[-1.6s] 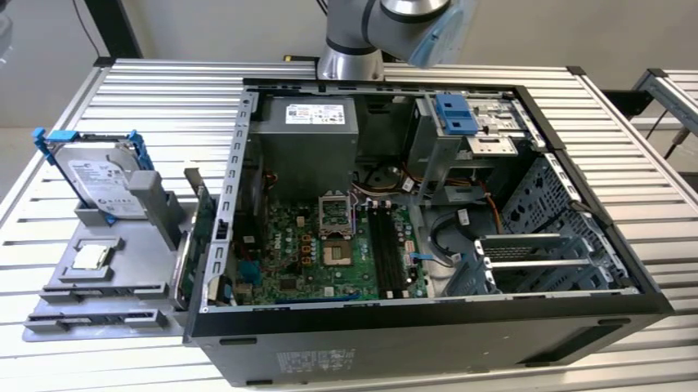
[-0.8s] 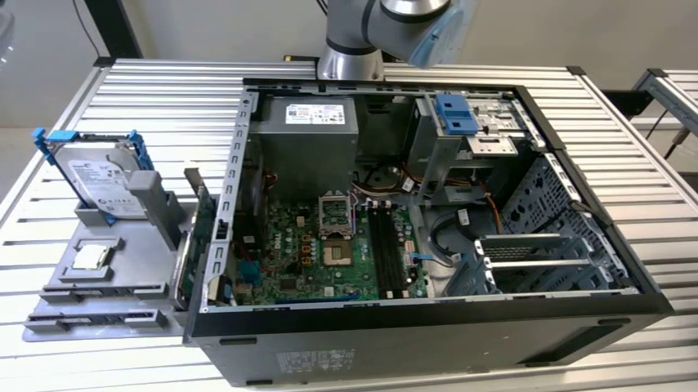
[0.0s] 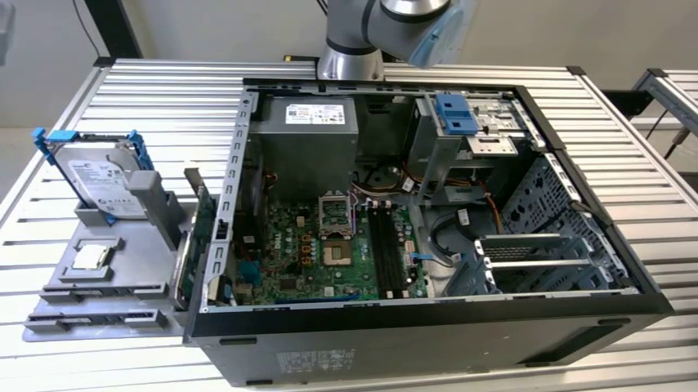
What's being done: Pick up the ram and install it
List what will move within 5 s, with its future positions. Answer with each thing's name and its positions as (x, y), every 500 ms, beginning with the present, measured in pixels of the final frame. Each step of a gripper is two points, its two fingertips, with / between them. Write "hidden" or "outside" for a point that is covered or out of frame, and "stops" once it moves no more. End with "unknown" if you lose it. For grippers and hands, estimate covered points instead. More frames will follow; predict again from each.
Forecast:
gripper: outside outside outside outside outside outside outside outside outside outside (0, 157)/outside

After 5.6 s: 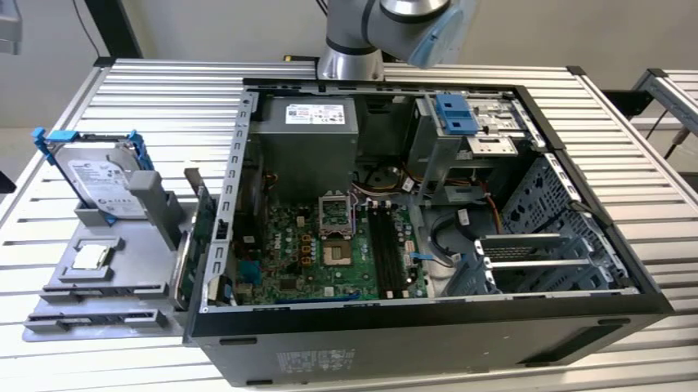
gripper: (1, 158)/outside (7, 162)/outside (13, 167)/outside (18, 172)/outside (23, 176)/outside (27, 181)/outside (31, 185)/outside (34, 188)/outside (37, 191)/outside (40, 195)/outside (43, 198)/outside

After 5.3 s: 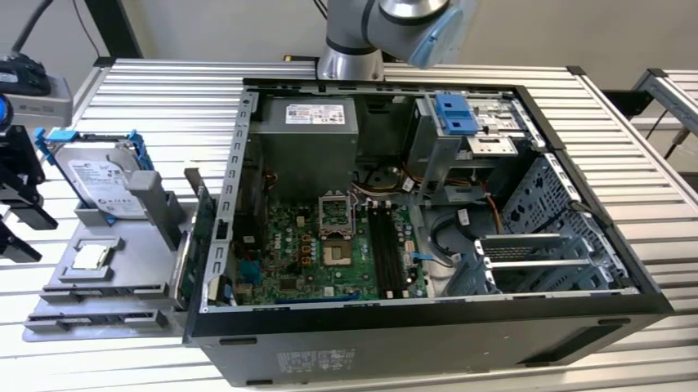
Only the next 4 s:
gripper: (45, 200)/(0, 280) (48, 202)/(4, 282) (50, 205)/(7, 284) (51, 206)/(8, 285) (52, 207)/(10, 286) (55, 211)/(14, 290) (58, 216)/(17, 295) (60, 220)/(20, 299) (62, 223)/(23, 301)

